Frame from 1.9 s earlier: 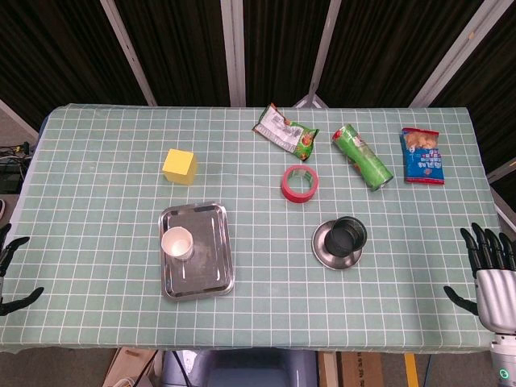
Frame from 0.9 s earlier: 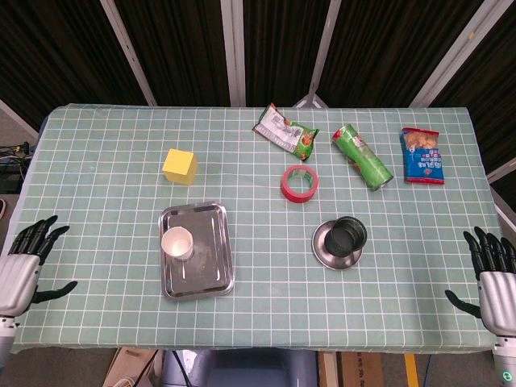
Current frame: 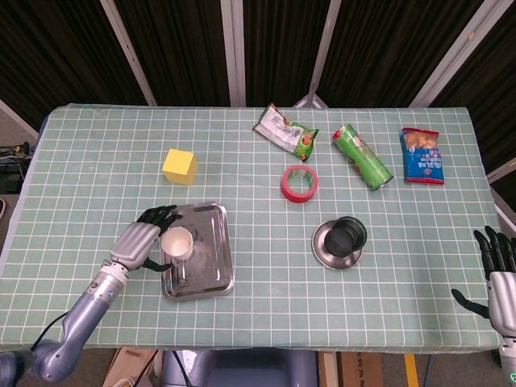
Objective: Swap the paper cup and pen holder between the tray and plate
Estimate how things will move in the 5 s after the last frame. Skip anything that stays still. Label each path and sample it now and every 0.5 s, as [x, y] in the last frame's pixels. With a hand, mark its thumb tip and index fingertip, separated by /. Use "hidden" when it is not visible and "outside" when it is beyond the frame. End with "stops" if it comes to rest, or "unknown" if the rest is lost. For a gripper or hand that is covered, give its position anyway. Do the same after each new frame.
white paper cup: [177, 244] [177, 244] [178, 241] [207, 219] [247, 208] [269, 216] [274, 218] stops
left robot hand: [173, 265]/[182, 216] [175, 265]/[187, 225] [177, 256]/[187, 224] [208, 234]/[217, 203] [247, 224]/[258, 193] [263, 233]/[274, 200] [270, 232]/[285, 189] [234, 238]/[246, 189] [114, 270]/[108, 219] [61, 284]/[47, 232] [64, 282]/[49, 230]
right robot hand: [451, 290]/[474, 231] [451, 289]/[473, 230] [451, 289]/[475, 230] [450, 287]/[472, 229] [454, 283]/[477, 226] [456, 284]/[479, 227] [453, 286]/[474, 229] [437, 285]/[453, 227] [390, 273]/[393, 214] [360, 261]/[353, 205] [349, 254]/[338, 202]

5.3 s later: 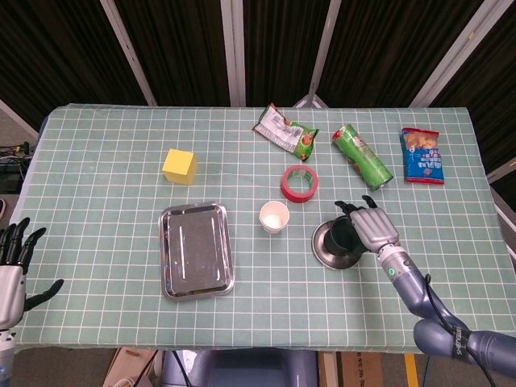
black pen holder: [345, 236] [340, 235] [319, 248] [292, 259] [279, 261] [273, 260] stops
left robot hand: [63, 281]/[45, 229] [61, 280]/[41, 228] [57, 279]/[35, 226] [53, 278]/[29, 225] [51, 277]/[26, 225] [49, 277]/[25, 225] [48, 275]/[23, 224] [48, 272]/[24, 222] stops
right robot hand: [347, 253]/[335, 202] [342, 253]/[331, 214] [324, 267]/[310, 224] [298, 279]/[284, 237] [288, 283]/[271, 237] [290, 274]/[272, 218] [294, 243]/[282, 186] [287, 234]/[277, 180] [280, 237]/[270, 185] [278, 237]/[268, 193] [272, 236]/[264, 202]

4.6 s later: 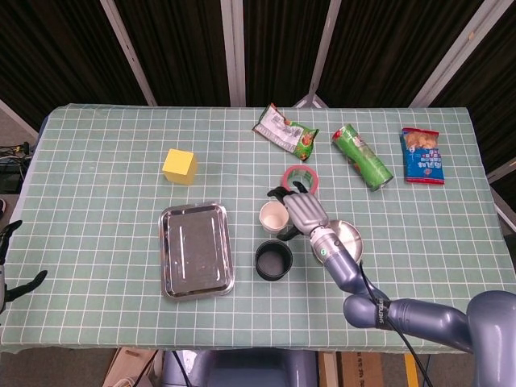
white paper cup: [274, 218] [275, 219] [274, 216] [322, 214] [337, 226] [343, 233] stops
left robot hand: [47, 271]/[22, 221] [46, 270]/[22, 221] [44, 270]/[19, 222] [48, 271]/[25, 223] [48, 271]/[25, 223] [50, 272]/[27, 224] [62, 273]/[46, 223] [112, 268]/[117, 216] [190, 264]/[211, 216] [237, 270]/[263, 225] [262, 280]/[290, 237]
right robot hand: [277, 237]/[268, 194] [271, 236]/[264, 204] [269, 231]/[265, 202] [315, 230]/[314, 198] [330, 240]/[327, 209] [339, 250]/[334, 205] [379, 258]/[378, 201] [424, 278]/[437, 219] [438, 284]/[456, 227] [445, 283]/[467, 225] [449, 281]/[476, 225]

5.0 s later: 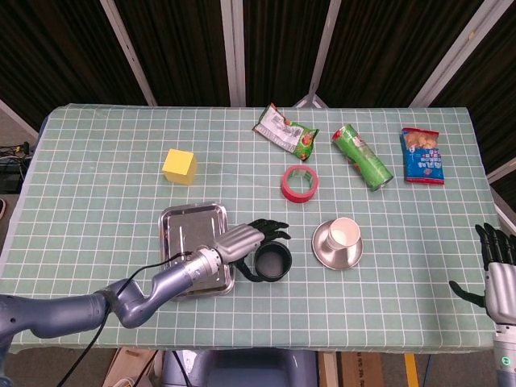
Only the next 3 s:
black pen holder: [272, 261] [272, 263] [268, 256] [228, 235] [196, 244] [186, 249] [189, 250]
left robot hand: [262, 280]/[290, 237] [266, 282]/[298, 244] [263, 273]/[290, 245] [223, 255]/[251, 223] [189, 262]/[215, 229] [177, 267]/[205, 227] [147, 261]/[164, 216]

